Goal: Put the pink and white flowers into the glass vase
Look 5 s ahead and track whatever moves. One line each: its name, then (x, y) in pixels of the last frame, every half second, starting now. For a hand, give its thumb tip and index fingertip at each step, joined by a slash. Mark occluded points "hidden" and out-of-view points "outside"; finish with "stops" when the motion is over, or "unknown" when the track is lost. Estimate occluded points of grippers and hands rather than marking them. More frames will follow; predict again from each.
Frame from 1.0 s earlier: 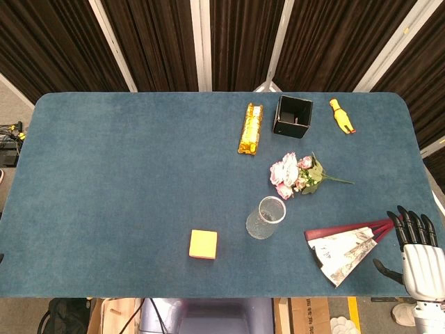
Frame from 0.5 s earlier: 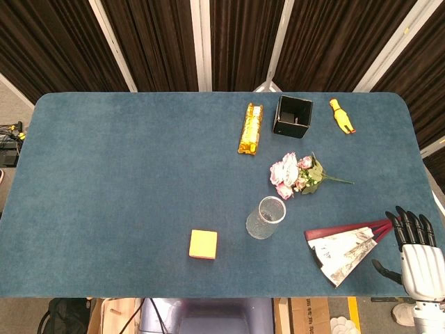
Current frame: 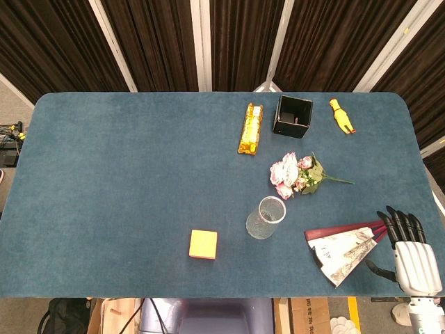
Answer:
pink and white flower bouquet: (300, 175) (300, 175) (300, 175) (300, 175) (299, 176) (298, 178) (296, 179) (311, 149) (334, 106) (310, 126) (290, 142)
right five-fingered robot hand: (366, 261)/(378, 212) (343, 214)/(350, 163) (323, 197)/(323, 150) (310, 195)/(308, 151) (301, 190)/(298, 153) (298, 186)/(293, 157) (298, 182)/(292, 157) (323, 157)/(319, 131) (345, 125)/(335, 104) (322, 147)/(313, 122) (302, 163)/(295, 138)

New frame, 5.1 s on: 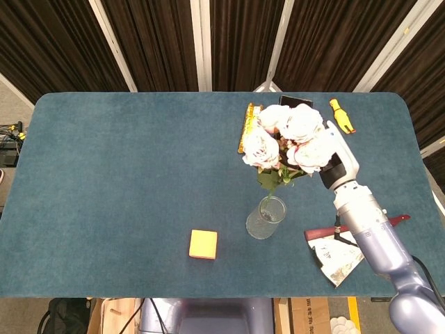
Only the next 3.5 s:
pink and white flower bouquet: (286, 145) (288, 154) (290, 170) (280, 186) (273, 198) (265, 205) stops
right five-fingered robot hand: (298, 166)/(292, 141) (300, 172)/(293, 148) (302, 187)/(293, 165) (291, 202)/(282, 179) (296, 217)/(275, 167) (303, 228)/(303, 170) (347, 239)/(356, 176) (373, 258)/(387, 205)

